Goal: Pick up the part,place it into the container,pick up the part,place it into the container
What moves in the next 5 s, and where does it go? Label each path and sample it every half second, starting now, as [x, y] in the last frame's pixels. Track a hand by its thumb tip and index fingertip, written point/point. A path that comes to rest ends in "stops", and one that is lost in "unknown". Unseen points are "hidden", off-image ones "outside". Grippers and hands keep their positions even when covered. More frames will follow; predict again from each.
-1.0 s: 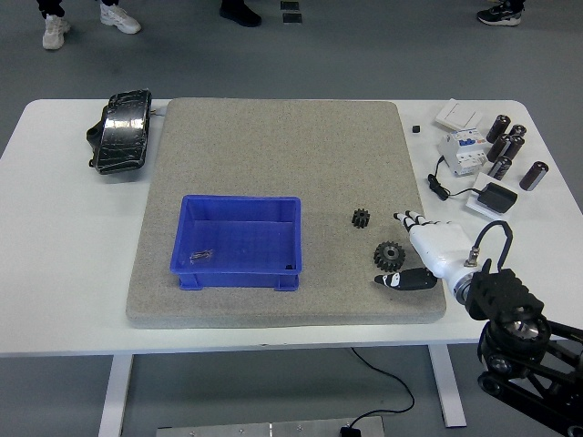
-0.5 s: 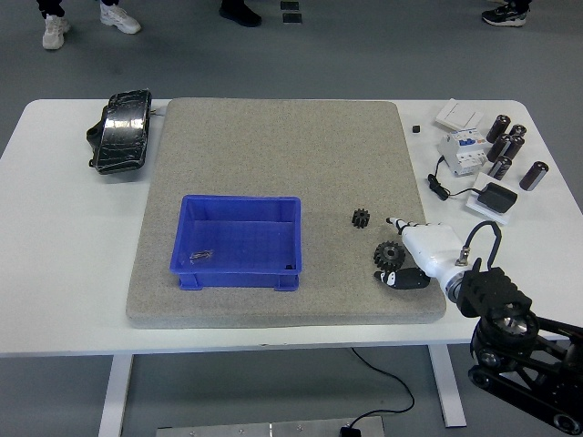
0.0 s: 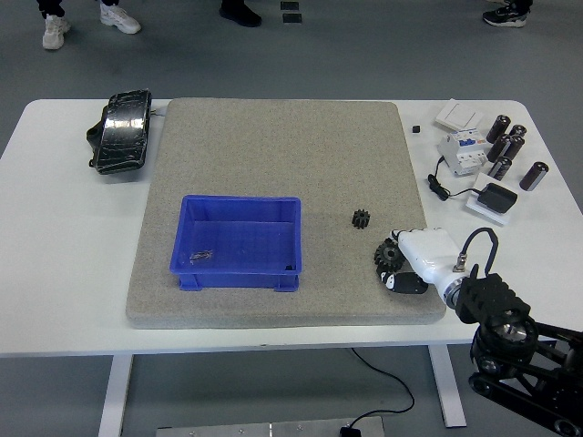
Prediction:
large black gear: [389, 255] [383, 249] [332, 212] [288, 209] [257, 231] [250, 232] [212, 261] stops
white and black robot hand: [379, 268]/[393, 235] [372, 261]/[385, 229] [321, 227]/[329, 194] [280, 228]/[283, 191] [257, 249]/[253, 212] [251, 249]/[245, 213] [244, 263]/[241, 195] [307, 209]/[318, 155] [340, 232]/[346, 191] [352, 236]/[355, 207] [356, 230]/[352, 211]

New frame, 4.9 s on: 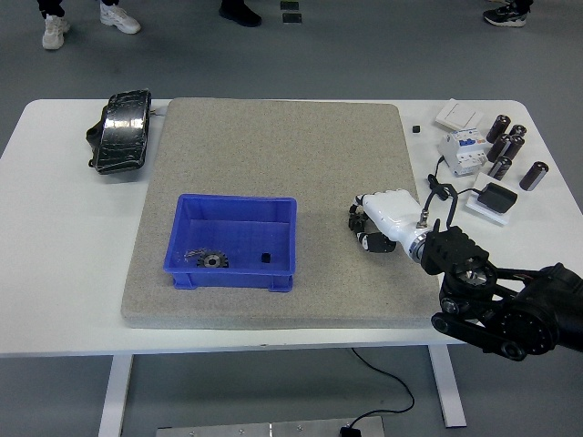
small black gear: [357, 222] [357, 222] [357, 214] [339, 187] [264, 215] [257, 219] [260, 233] [261, 241] stops
white and black robot hand: [356, 230]/[352, 210] [355, 231]/[352, 212] [356, 224]/[351, 206] [338, 197]/[332, 178] [265, 225]/[253, 207] [259, 229]/[247, 208] [258, 250]/[247, 208] [260, 246]/[254, 192] [303, 171]/[311, 139] [381, 153]/[393, 126] [419, 157]/[433, 129]

